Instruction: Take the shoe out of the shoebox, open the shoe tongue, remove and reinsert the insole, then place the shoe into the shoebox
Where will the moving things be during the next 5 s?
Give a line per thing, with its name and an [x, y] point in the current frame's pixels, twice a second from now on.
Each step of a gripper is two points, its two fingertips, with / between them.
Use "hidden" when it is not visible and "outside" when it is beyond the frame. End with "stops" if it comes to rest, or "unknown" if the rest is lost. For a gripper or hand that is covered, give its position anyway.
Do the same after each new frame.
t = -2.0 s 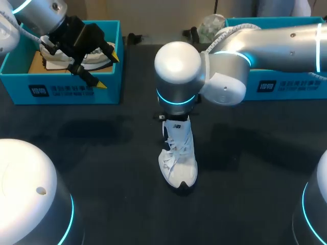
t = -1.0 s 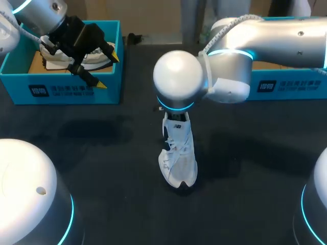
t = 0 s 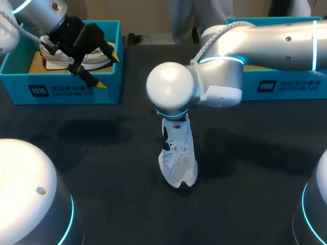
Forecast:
robot's right gripper: [174, 112]/[174, 112] [174, 112]/[174, 112] [175, 119]/[175, 119] [179, 126]/[179, 126] [178, 125]/[178, 125] [175, 117]/[175, 117] [174, 118]/[174, 118] [176, 119]/[176, 119] [179, 127]/[179, 127] [180, 124]/[180, 124] [178, 129]/[180, 128]

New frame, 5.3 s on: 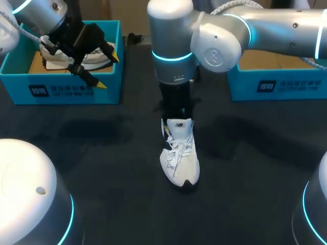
robot's right gripper: [172, 130]/[185, 128] [165, 134]/[191, 129] [165, 134]/[191, 129] [165, 139]/[194, 136] [172, 139]/[189, 137] [176, 134]/[186, 133] [178, 127]/[183, 127] [175, 122]/[181, 121] [178, 117]/[185, 114] [173, 114]/[189, 96] [175, 116]/[183, 93]

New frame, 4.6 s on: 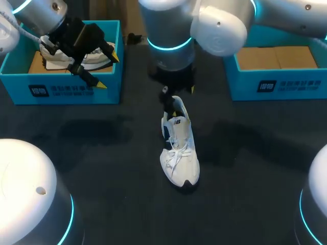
white New Balance sneaker: [179, 143] [179, 143] [179, 143] [179, 143] [179, 143] [178, 140] [184, 129] [196, 107] [211, 90] [229, 78] [246, 65]
robot's right gripper: [174, 114]/[189, 94] [174, 116]/[183, 93] [175, 113]/[178, 91] [177, 110]/[177, 93] [177, 110]/[177, 100] [177, 107]/[178, 104] [182, 97]/[182, 94] [190, 69]/[190, 67] [193, 59]/[193, 56] [201, 51]/[201, 48] [240, 33]/[240, 30]

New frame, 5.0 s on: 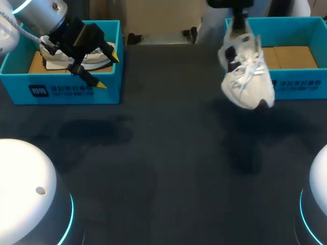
white New Balance sneaker: [246, 65] [268, 59] [280, 56] [299, 51] [326, 47] [325, 48] [317, 45] [307, 39] [299, 32] [298, 32] [294, 36]
robot's right gripper: [240, 33]/[240, 30] [271, 22]/[271, 20] [272, 24]/[272, 21] [296, 18]/[297, 16] outside outside outside outside outside outside outside

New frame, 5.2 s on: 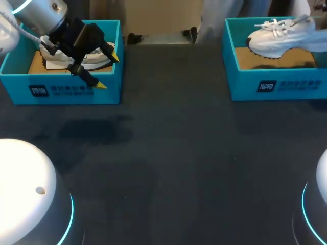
white New Balance sneaker: [291, 39] [289, 49] [288, 57] [287, 63] [286, 69] [286, 72] stops
robot's left gripper: [116, 64]/[105, 87] [116, 64]/[105, 87] [116, 64]/[105, 87] [116, 64]/[105, 87] [116, 64]/[105, 87] [116, 64]/[105, 87] [116, 64]/[105, 87] [116, 64]/[105, 87] [116, 64]/[105, 87] [116, 64]/[105, 87] [108, 55]/[97, 78]
robot's right gripper: outside outside outside outside outside outside [324, 70]/outside [320, 60]/outside [314, 48]/outside [306, 49]/outside [306, 50]/outside

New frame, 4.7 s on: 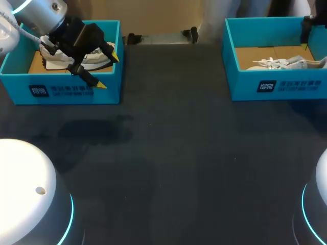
robot's left gripper: [116, 63]/[105, 87] [102, 53]/[86, 75] [81, 48]/[57, 64] [80, 46]/[54, 58] [74, 44]/[48, 51] [60, 44]/[34, 47] [48, 42]/[22, 41] [49, 39]/[24, 38] [50, 40]/[26, 38] [49, 36]/[30, 35] [47, 40]/[37, 39]

